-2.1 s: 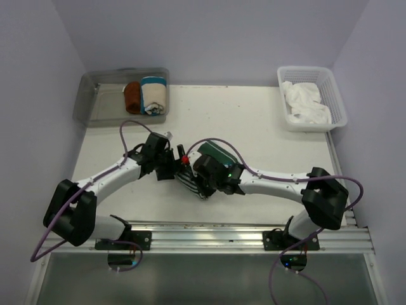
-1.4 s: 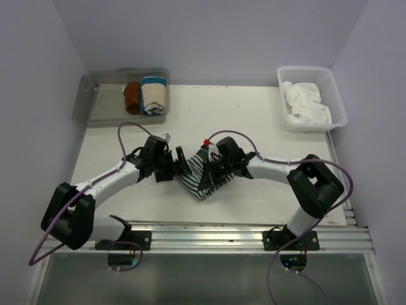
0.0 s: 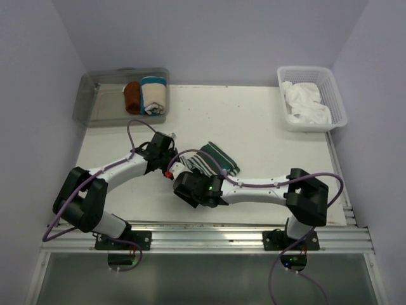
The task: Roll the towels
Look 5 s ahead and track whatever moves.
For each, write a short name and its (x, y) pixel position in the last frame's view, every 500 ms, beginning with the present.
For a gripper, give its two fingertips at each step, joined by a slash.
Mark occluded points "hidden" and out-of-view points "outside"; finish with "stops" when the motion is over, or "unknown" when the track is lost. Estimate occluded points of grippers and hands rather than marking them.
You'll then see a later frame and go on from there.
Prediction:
robot's left gripper: (185, 175)/(186, 175) (180, 177)/(192, 173) (177, 173)/(195, 167) (178, 174)/(196, 169) (186, 174)/(194, 172) (186, 175)/(193, 172) (186, 175)/(193, 173) (182, 176)/(197, 171) (181, 168)/(198, 162) (182, 169)/(200, 163) (191, 172)/(198, 170)
robot's right gripper: (193, 195)/(202, 182) (198, 189)/(199, 188) (201, 184)/(202, 184) (200, 186)/(201, 186) (200, 187)/(202, 187) (196, 184)/(209, 174) (193, 197)/(202, 181) (200, 191)/(201, 189) (205, 187)/(206, 186) (203, 185)/(204, 185) (203, 187)/(212, 185)

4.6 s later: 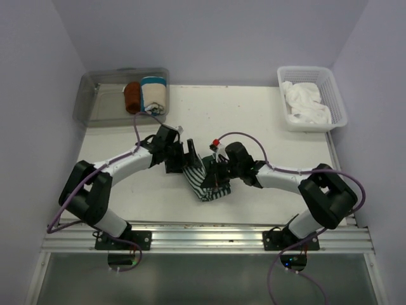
robot's left gripper: (183, 171)/(201, 166) (191, 172)/(198, 170) (191, 172)/(198, 170) (189, 173)/(199, 170) (186, 166)/(203, 161) (186, 167)/(202, 163) (191, 171)/(204, 168) (200, 172)/(204, 171) (193, 174)/(196, 172) stops
robot's right gripper: (202, 186)/(203, 186) (207, 185)/(221, 181) (194, 193)/(209, 178) (201, 192)/(202, 191) (210, 186)/(211, 186) (209, 188)/(210, 188) (208, 189)/(208, 189) (211, 187)/(222, 184) (201, 189)/(215, 178) (192, 199)/(205, 183) (198, 196)/(203, 190)

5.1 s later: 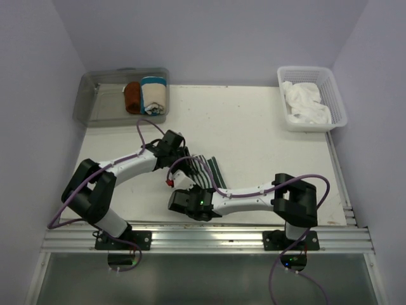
green and white striped towel: (206, 179) (209, 177) (211, 176) (213, 177) (213, 178) (206, 176) (202, 175) (201, 174) (202, 173) (203, 171) (203, 169)
robot's left gripper: (189, 176)/(196, 173) (179, 172)/(193, 166) (181, 171)/(199, 165) (193, 174)/(210, 169) (206, 173)/(211, 171) (198, 171)/(199, 170) (193, 173)/(195, 172) (193, 173)/(195, 172) (187, 174)/(198, 169) (183, 174)/(201, 166) (188, 173)/(206, 166)
robot's right gripper: (201, 193)/(202, 192) (206, 189)/(207, 188) (210, 188)/(211, 188) (214, 189)/(214, 189) (211, 189)/(212, 189) (210, 182)/(220, 179) (192, 197)/(209, 182) (202, 194)/(206, 190) (213, 189)/(214, 189) (209, 186)/(210, 186) (207, 187)/(207, 187)

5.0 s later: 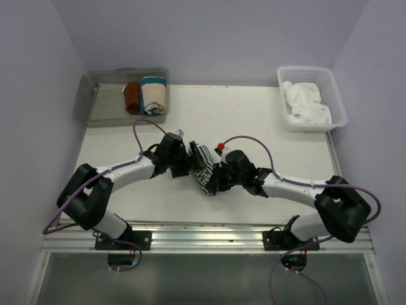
green and white striped towel: (203, 169) (206, 168) (209, 166) (187, 145) (163, 121) (140, 104) (125, 92) (125, 92) (125, 92) (124, 95) (127, 106)
clear plastic bin: (122, 97) (122, 97) (122, 97) (122, 97) (122, 97) (122, 97) (122, 97) (122, 97) (123, 98) (128, 107) (134, 114)
brown rolled towel: (133, 98) (133, 98) (133, 98) (133, 98) (133, 98) (133, 98) (133, 98) (133, 98) (134, 99) (139, 107) (143, 114)
beige and teal rolled towel: (154, 96) (154, 96) (154, 96) (154, 96) (154, 96) (154, 96) (154, 96) (154, 96) (154, 97) (159, 105) (164, 111)
robot's left gripper: (189, 173)/(206, 166) (197, 171)/(209, 166) (203, 166)/(209, 165) (186, 149)/(192, 149) (158, 116)/(165, 116) (124, 91)/(131, 90) (117, 91)/(124, 89) (117, 90)/(124, 89) (117, 91)/(123, 89) (116, 93)/(123, 92) (120, 103)/(127, 102)
robot's right gripper: (207, 187)/(207, 187) (206, 187)/(206, 187) (204, 188)/(217, 186) (221, 173)/(239, 170) (208, 156)/(227, 155) (170, 120)/(187, 122) (159, 113)/(173, 116) (166, 112)/(172, 114) (167, 111)/(167, 111) (174, 120)/(175, 120) (180, 128)/(181, 128)

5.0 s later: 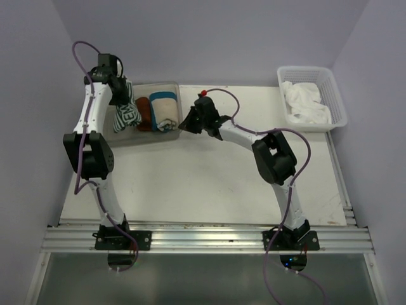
green and white striped towel: (127, 107) (127, 114) (124, 112) (121, 111) (118, 111) (120, 114) (122, 116) stops
robot's left gripper: (121, 104)/(127, 103) (121, 110)/(128, 110) (121, 110)/(127, 109) (113, 107)/(119, 107) (114, 108)/(120, 108) (119, 116)/(125, 115) (119, 116)/(127, 115) (116, 116)/(130, 114) (113, 112)/(133, 109) (108, 106)/(129, 103) (104, 120)/(122, 112)
robot's right gripper: (181, 128)/(181, 128) (182, 130)/(182, 130) (182, 130)/(182, 130) (182, 130)/(182, 130) (181, 130)/(182, 130) (181, 130)/(182, 130) (181, 130)/(182, 130) (181, 130)/(182, 130) (179, 132)/(188, 134) (180, 133)/(193, 135) (182, 132)/(195, 134)

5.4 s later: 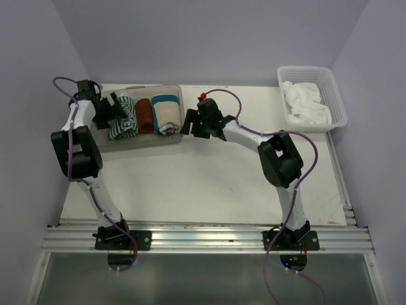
robot's left gripper: (111, 126)/(127, 116) (120, 121)/(133, 111) (111, 117)/(126, 107) (107, 126)/(125, 117) (118, 118)/(139, 112) (131, 118)/(152, 113) (137, 116)/(160, 114) (139, 126)/(163, 125) (155, 130)/(177, 131) (186, 137)/(204, 141) (179, 141)/(197, 144)
robot's right gripper: (181, 133)/(194, 135) (182, 133)/(195, 136) (183, 134)/(197, 136) (189, 129)/(203, 131) (202, 129)/(218, 131) (217, 131)/(234, 132) (220, 129)/(238, 131) (226, 129)/(245, 131) (228, 132)/(250, 134) (254, 121)/(275, 128) (259, 120)/(280, 126)

